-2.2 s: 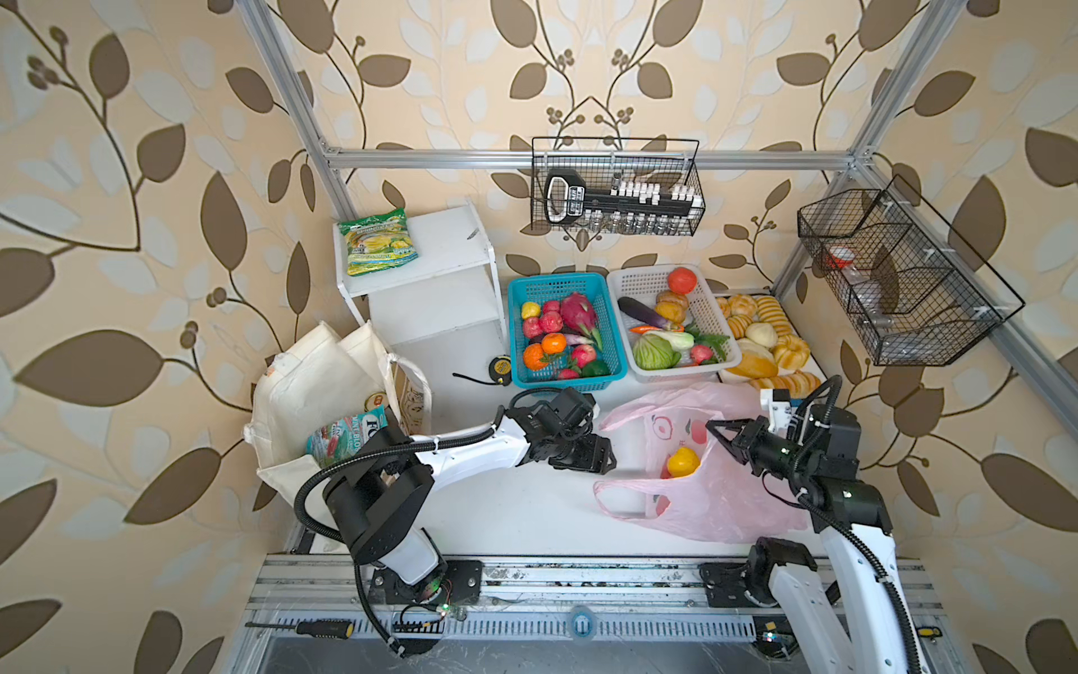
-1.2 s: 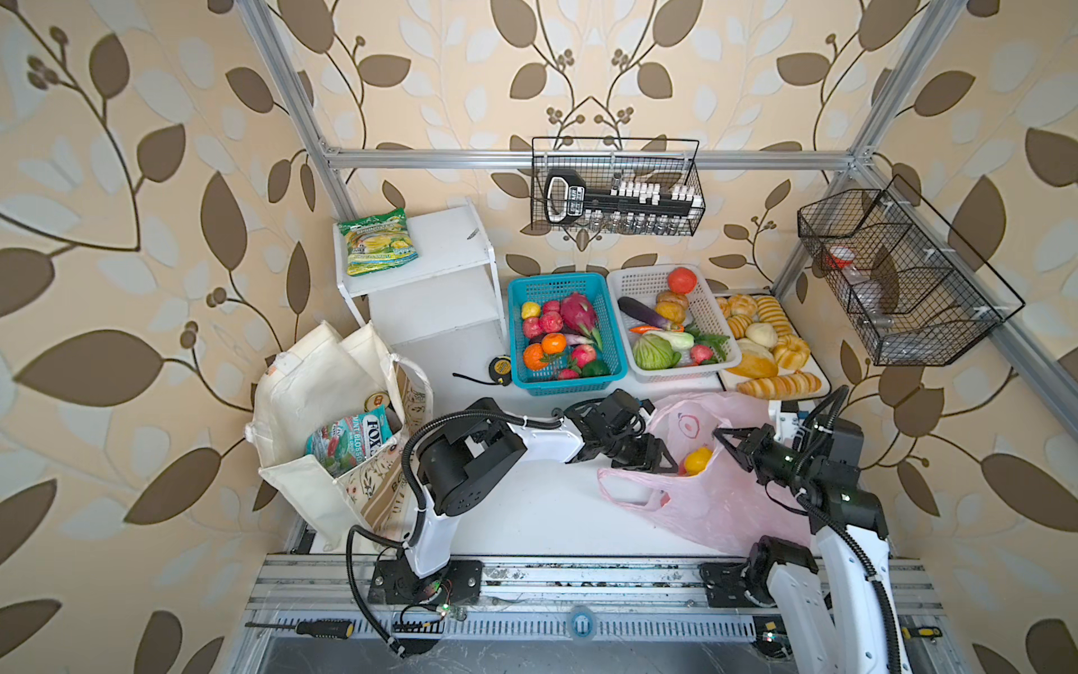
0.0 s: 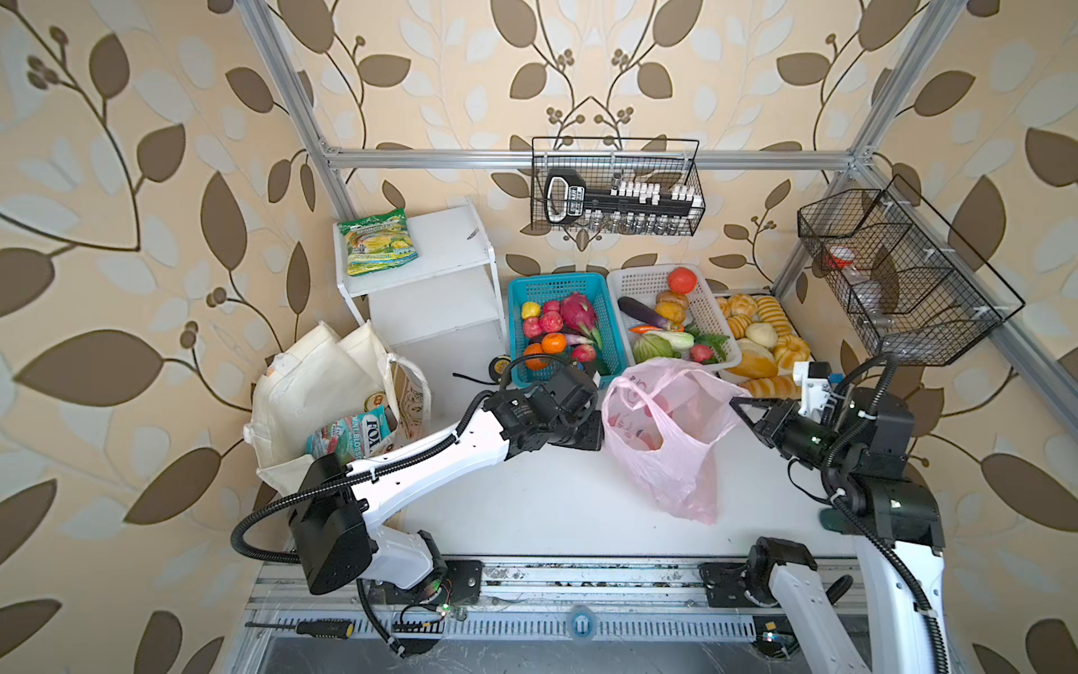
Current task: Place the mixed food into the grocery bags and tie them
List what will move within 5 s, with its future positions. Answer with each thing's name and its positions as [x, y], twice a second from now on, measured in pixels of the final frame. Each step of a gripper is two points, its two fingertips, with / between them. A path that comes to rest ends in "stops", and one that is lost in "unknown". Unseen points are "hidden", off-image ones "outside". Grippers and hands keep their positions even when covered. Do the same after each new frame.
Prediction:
pink dragon fruit: [579, 317] [579, 317] [579, 317] [579, 317] [581, 317] [583, 318] [589, 300] [585, 313] [575, 343] stops
robot's left gripper: [600, 432]/[601, 432] [582, 420]/[614, 428] [549, 338]/[589, 342] [565, 319]/[599, 317] [567, 312]/[599, 304] [569, 315]/[594, 307] [573, 307]/[596, 303] [569, 285]/[594, 284] [555, 334]/[582, 341] stops

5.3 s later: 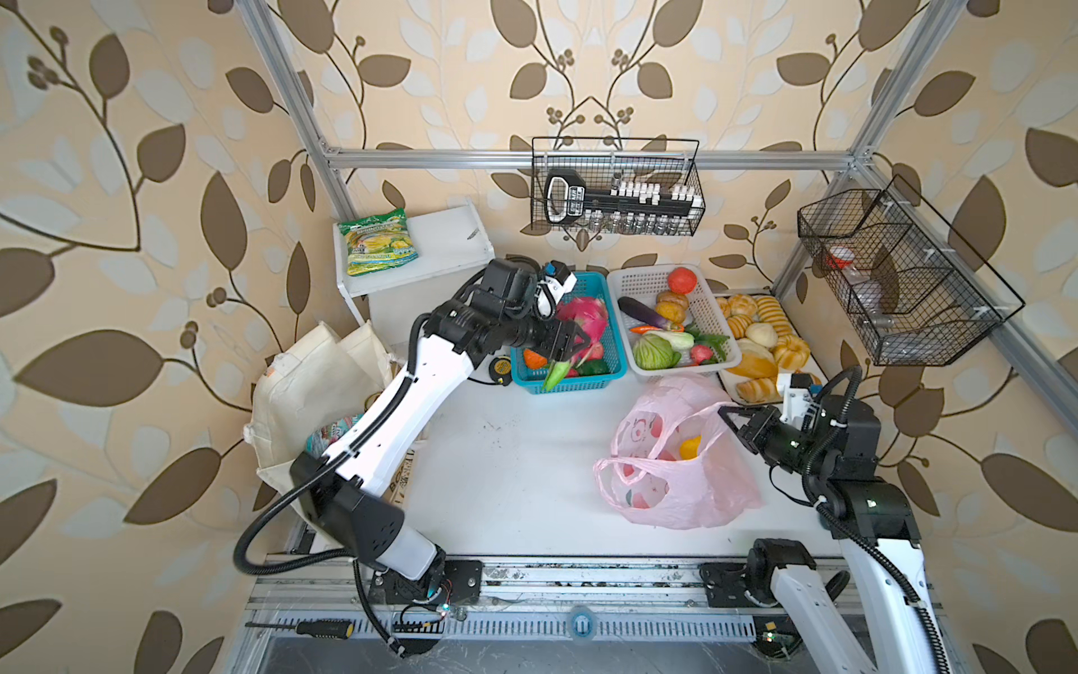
pink dragon fruit: [578, 332] [561, 420] [591, 456] [633, 447] [654, 424] [657, 431] [650, 455] [653, 463] stops
robot's left gripper: [562, 331]/[589, 343] [535, 420]/[559, 435] [583, 463]/[601, 481] [626, 433]/[644, 444] [635, 422]/[658, 420] [646, 429]/[671, 427] [640, 418]/[672, 423] [599, 399]/[627, 427] [548, 347]/[582, 352] [530, 342]/[559, 350] [524, 347]/[551, 354]

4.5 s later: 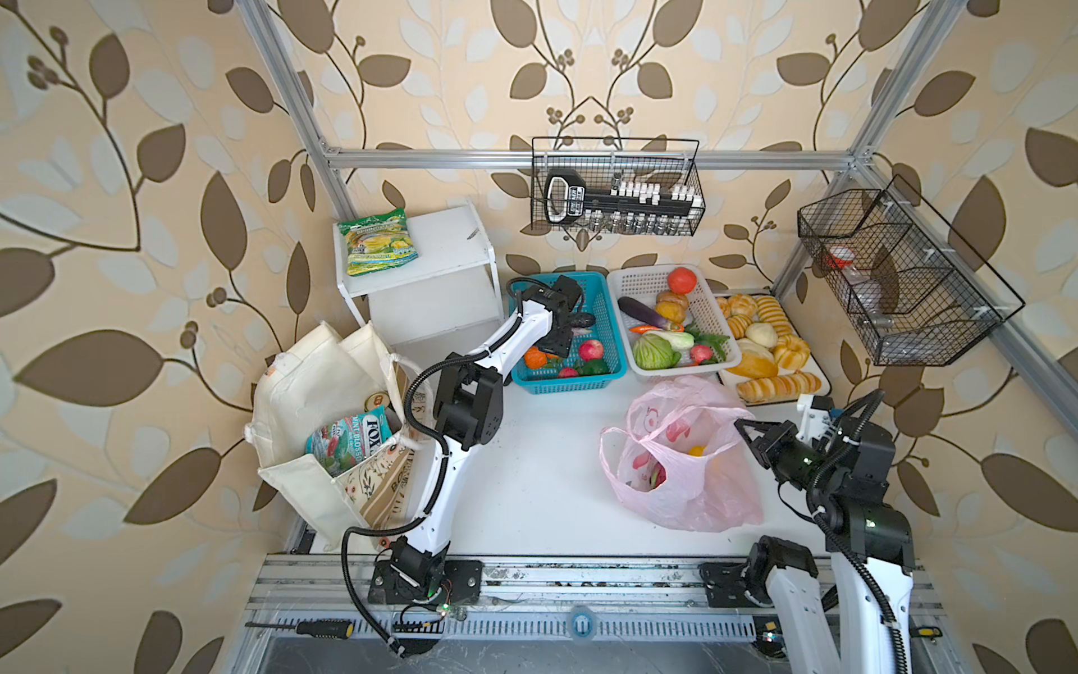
orange fruit: [536, 356] [535, 356] [537, 356] [548, 364] [593, 395] [638, 426] [669, 438] [642, 453] stops
robot's left gripper: [529, 343]/[557, 351] [525, 348]/[551, 354] [527, 352]/[549, 358] [534, 349]/[557, 354] [547, 369]/[570, 374] [616, 445]/[633, 455] [653, 426]/[677, 438] [662, 422]/[690, 439] [634, 406]/[657, 445] [550, 349]/[589, 359] [550, 351]/[589, 353]

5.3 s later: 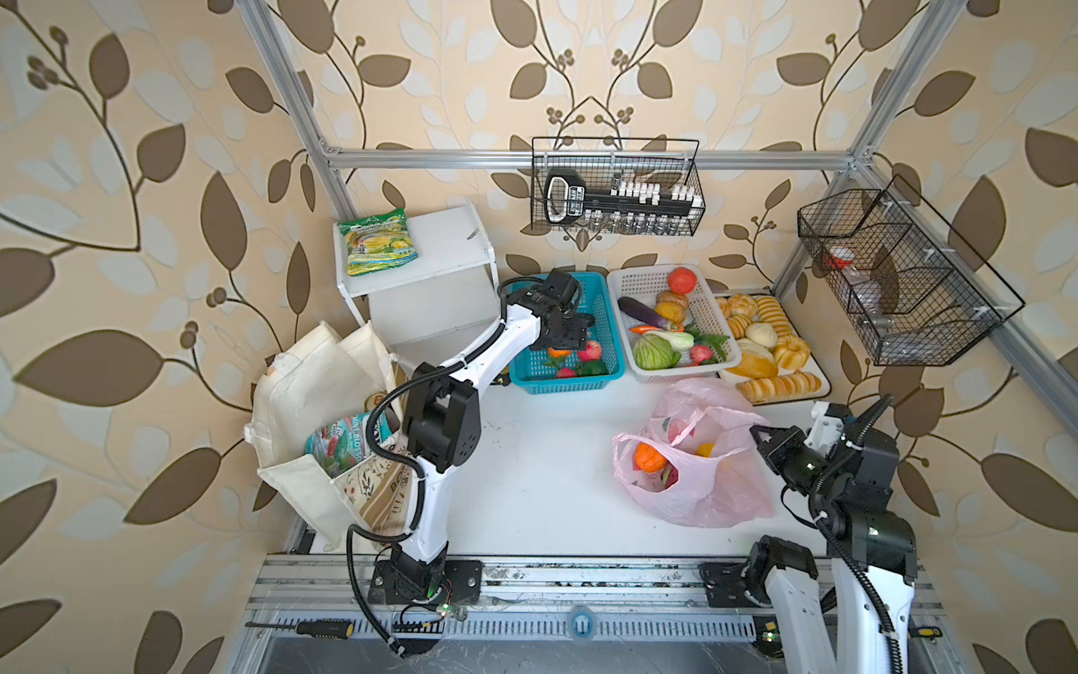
orange fruit: [559, 349] [559, 349] [559, 349] hidden hidden hidden [590, 334] stops
red apple: [568, 374] [568, 374] [566, 375] [559, 377] [579, 439] [595, 504] [588, 536] hidden hidden hidden hidden
robot's left gripper: [549, 342]/[581, 342] [547, 349]/[577, 349] [551, 345]/[575, 346] [548, 330]/[572, 332] [543, 322]/[567, 323] [541, 332]/[564, 332] [535, 336]/[572, 340] [529, 419]/[568, 430] [546, 500]/[584, 520] [560, 520]/[595, 545] [559, 516]/[580, 532]

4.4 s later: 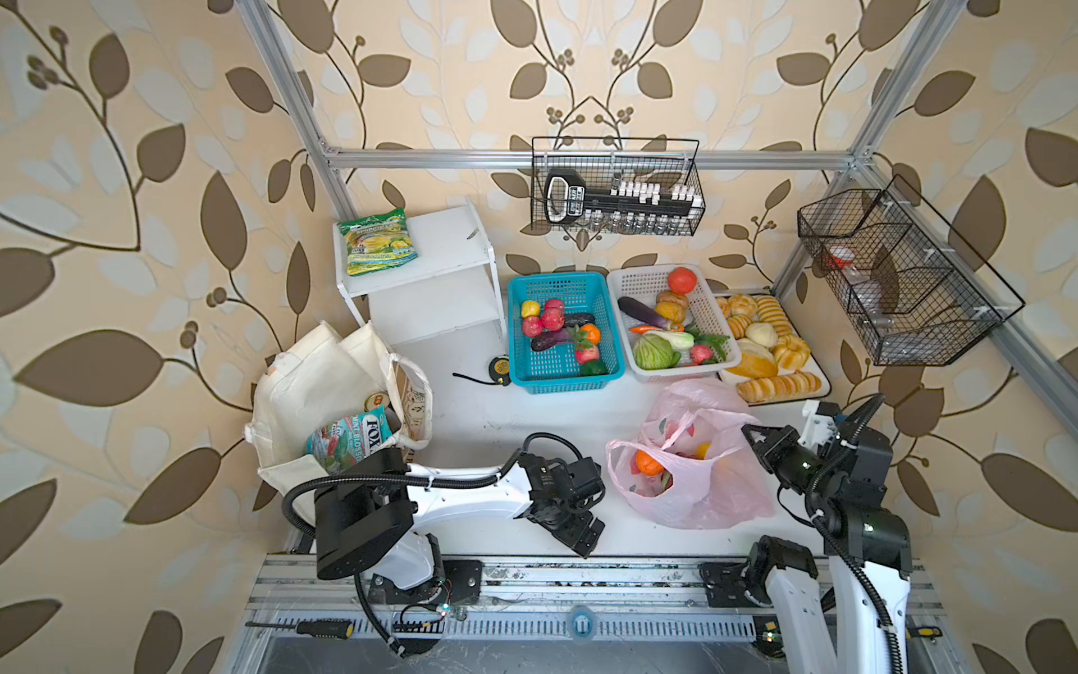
pink dragon fruit: [664, 472] [663, 473] [665, 473] [672, 472] [678, 473] [681, 478] [679, 477] [679, 477] [679, 477] [679, 477] [682, 486]
red apple: hidden hidden hidden hidden hidden [663, 474] [655, 494] [656, 496] [657, 498] [657, 497] [665, 501]
robot's left gripper: [556, 520]/[593, 546] [560, 518]/[582, 535] [573, 446]/[595, 457] [615, 448]/[634, 459] [630, 474]/[651, 480] [674, 441]/[699, 443] [669, 438]/[697, 447] [630, 422]/[659, 449] [654, 455]/[678, 488] [675, 453]/[676, 454] [662, 419]/[662, 420]
robot's right gripper: [745, 427]/[745, 428] [744, 429]/[744, 430] [742, 429]/[743, 430] [741, 429]/[742, 430] [738, 426]/[738, 427] [734, 429]/[734, 430] [734, 429]/[735, 430] [734, 429]/[734, 430] [734, 429]/[734, 430] [733, 429]/[734, 430] [725, 411]/[730, 418]

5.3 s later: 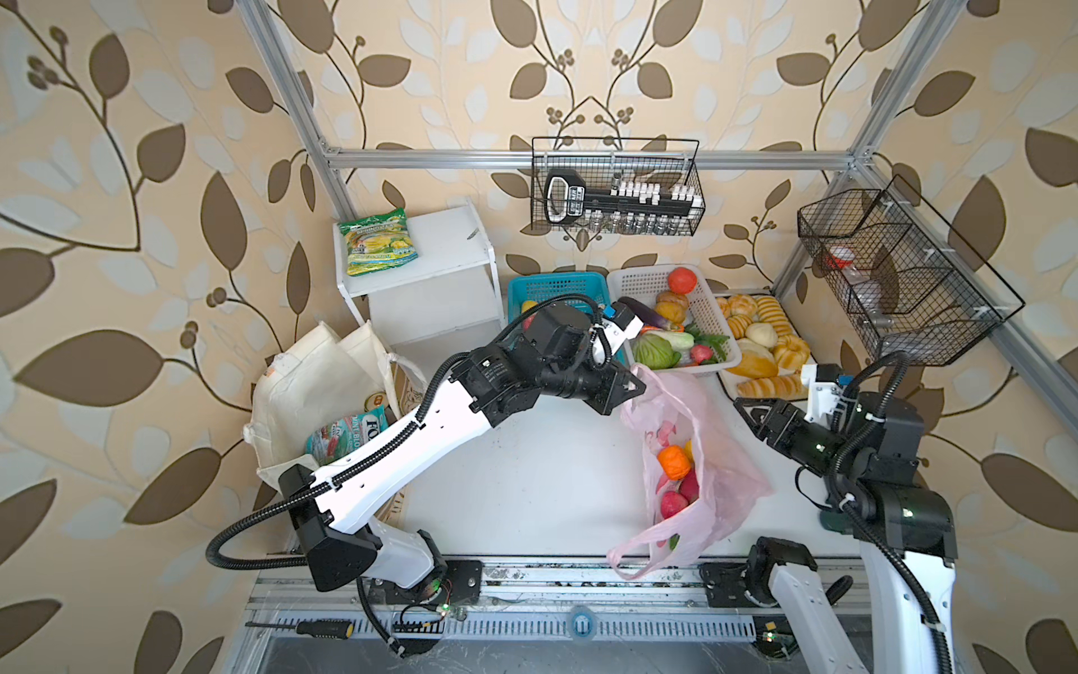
pink plastic bag: [691, 470] [675, 472] [670, 470] [670, 467] [670, 465] [656, 457] [642, 450] [620, 419] [598, 405] [595, 413] [595, 415]
yellow lemon: [689, 452] hidden hidden hidden hidden hidden [637, 460] hidden [581, 418] hidden hidden
orange fruit: [674, 462] [667, 455] hidden hidden hidden hidden [608, 457] hidden [559, 418] hidden hidden
robot's left gripper: [644, 389]/[644, 390] [637, 377]/[637, 378] [638, 378]/[639, 378] [628, 370]/[629, 370] [628, 371]/[629, 371] [628, 371]/[629, 371] [612, 349]/[613, 349] [561, 297]/[561, 297] [533, 333]/[534, 333] [507, 316]/[553, 326] [569, 304]/[601, 313]
robot's right gripper: [737, 401]/[752, 412] [718, 463]/[733, 469] [702, 480]/[716, 484] [587, 541]/[603, 513] [552, 561]/[560, 532] [558, 542]/[565, 524] [589, 481]/[590, 480] [731, 331]/[732, 331] [656, 360]/[657, 359] [640, 359]/[641, 359] [643, 363]/[643, 363]

